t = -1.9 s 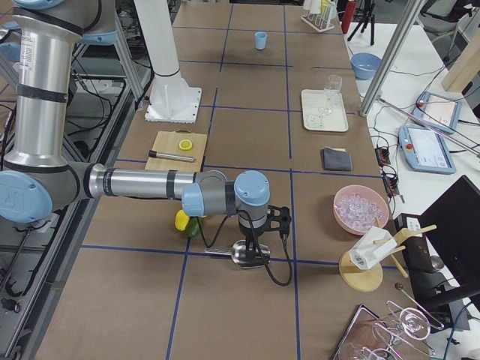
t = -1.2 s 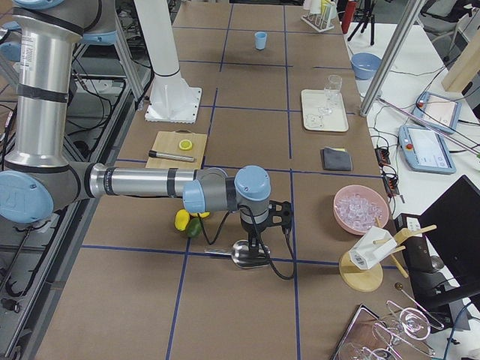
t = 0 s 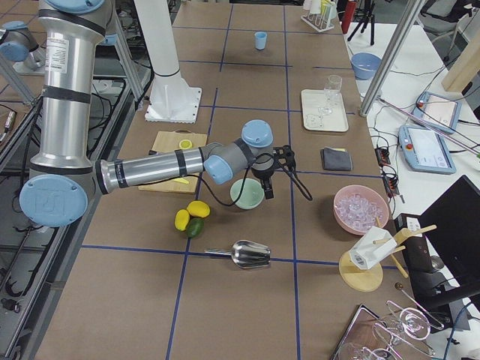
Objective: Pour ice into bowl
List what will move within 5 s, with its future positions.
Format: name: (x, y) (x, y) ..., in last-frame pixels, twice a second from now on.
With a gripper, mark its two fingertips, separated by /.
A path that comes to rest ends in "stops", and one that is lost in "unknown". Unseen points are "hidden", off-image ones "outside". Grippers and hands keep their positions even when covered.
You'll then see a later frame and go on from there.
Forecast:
light green bowl: (247, 194) (247, 194) (247, 194) (247, 193) (248, 186) (254, 150) (260, 115) (264, 84) (262, 88) stops
robot's right gripper: (264, 176)/(270, 197) (251, 191)/(255, 211) (249, 199)/(252, 216) (249, 202)/(251, 211) (251, 201)/(251, 201) (258, 161)/(258, 162) (263, 109)/(263, 110) (264, 92)/(263, 93) (261, 95)/(261, 96) (262, 91)/(262, 97) (278, 95)/(279, 108)

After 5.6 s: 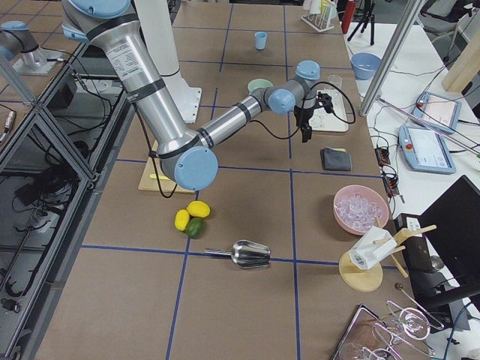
robot's left gripper: outside outside/(282, 1) (278, 6)/(273, 12) (271, 12)/(268, 18) (265, 19)/(263, 25) (261, 26)/(259, 33) (259, 32)/(258, 39) (259, 37)/(258, 45) stops
robot's right gripper: (299, 128)/(305, 143) (303, 153)/(313, 170) (300, 165)/(309, 183) (295, 173)/(303, 192) (294, 175)/(302, 194) stops

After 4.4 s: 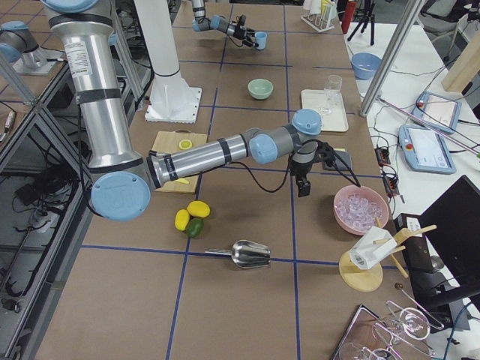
light blue cup: (260, 40) (261, 40) (261, 40) (262, 40) (263, 38) (268, 42) (274, 45) (280, 49) (273, 54) (265, 58) (266, 59)
robot's left gripper: (259, 39)/(258, 47) (260, 38)/(259, 46) (264, 37)/(263, 44) (265, 39)/(264, 45) (265, 39)/(264, 44) (272, 31)/(270, 38) (281, 39)/(278, 48) (285, 48)/(282, 57) (284, 49)/(281, 60) (272, 55)/(269, 66) (266, 57)/(264, 67)
robot's right gripper: (293, 176)/(301, 195) (294, 176)/(301, 196) (294, 177)/(302, 196) (295, 177)/(302, 196) (295, 177)/(303, 196) (292, 178)/(299, 198) (288, 182)/(294, 202) (286, 185)/(292, 206) (285, 188)/(291, 209) (284, 191)/(289, 212) (283, 194)/(287, 216)

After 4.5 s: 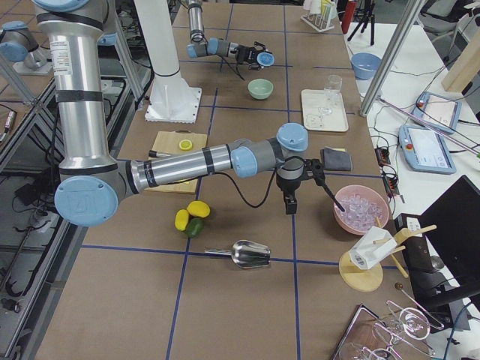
light blue cup: (265, 58) (266, 59) (267, 60) (268, 61) (265, 63) (265, 62) (266, 60) (267, 58) (268, 55) (270, 52) (271, 46)
robot's left gripper: (272, 55)/(269, 67) (266, 57)/(264, 67) (273, 52)/(271, 62) (275, 55)/(273, 65) (272, 61)/(270, 69) (272, 62)/(270, 68) (273, 60)/(271, 67) (273, 55)/(271, 65) (275, 57)/(270, 68) (276, 51)/(270, 59) (278, 46)/(274, 53)

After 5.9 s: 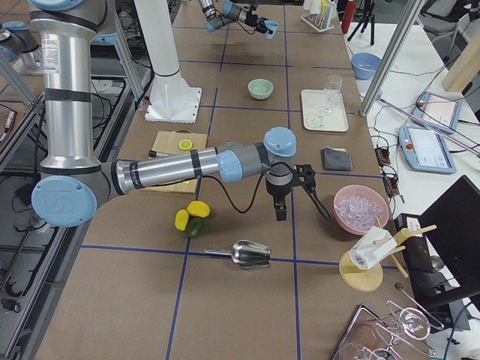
light blue cup: (270, 29) (271, 27) (269, 31) (267, 36) (266, 41) stops
robot's left gripper: (274, 29)/(272, 34) (274, 26)/(273, 32) (271, 33)/(270, 39) (271, 38)/(269, 43) (270, 39)/(268, 45) (267, 38)/(265, 45) (268, 26)/(266, 32) (273, 24)/(269, 31) (291, 8)/(285, 18) outside/(295, 1) outside/(276, 3)
robot's right gripper: (276, 197)/(280, 219) (276, 197)/(280, 219) (276, 197)/(280, 219) (276, 197)/(280, 220) (277, 197)/(280, 219) (277, 196)/(281, 219) (278, 196)/(281, 218) (278, 195)/(282, 217) (280, 191)/(284, 213) (281, 176)/(284, 197) (280, 136)/(283, 155)

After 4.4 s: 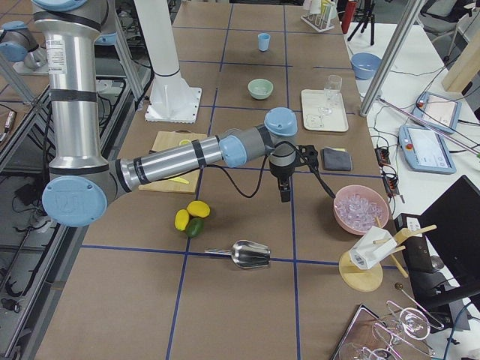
robot's left gripper: outside/(296, 3) outside/(280, 2) outside/(272, 3) outside/(267, 3) stops
robot's right gripper: (281, 179)/(285, 201) (280, 146)/(283, 166) (275, 104)/(276, 121) (266, 83)/(266, 97) (266, 77)/(264, 90) (264, 79)/(262, 91) (263, 86)/(262, 96) (260, 90)/(259, 97) (258, 94)/(258, 98) (258, 97)/(257, 99) (257, 94)/(257, 95)

